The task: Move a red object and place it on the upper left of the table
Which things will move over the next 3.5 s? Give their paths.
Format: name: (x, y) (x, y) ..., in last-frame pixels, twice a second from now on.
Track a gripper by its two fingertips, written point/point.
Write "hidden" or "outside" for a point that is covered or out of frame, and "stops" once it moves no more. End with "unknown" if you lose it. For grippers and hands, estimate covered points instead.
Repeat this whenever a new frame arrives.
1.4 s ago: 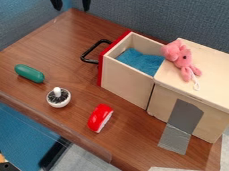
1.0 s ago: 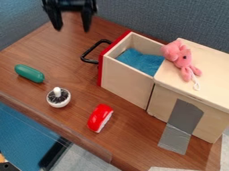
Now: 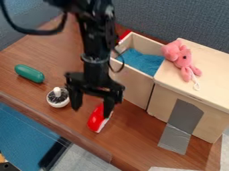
red and white toy sushi: (100, 118) (98, 118) (96, 114) (77, 68) (65, 38) (56, 32) (50, 41) (50, 45)
black robot gripper: (76, 110)/(106, 118) (79, 120)/(108, 130) (85, 120)/(104, 126) (66, 74)/(86, 77) (55, 46)/(74, 47) (48, 39)/(65, 41) (42, 48)/(58, 49) (37, 48)/(58, 50)

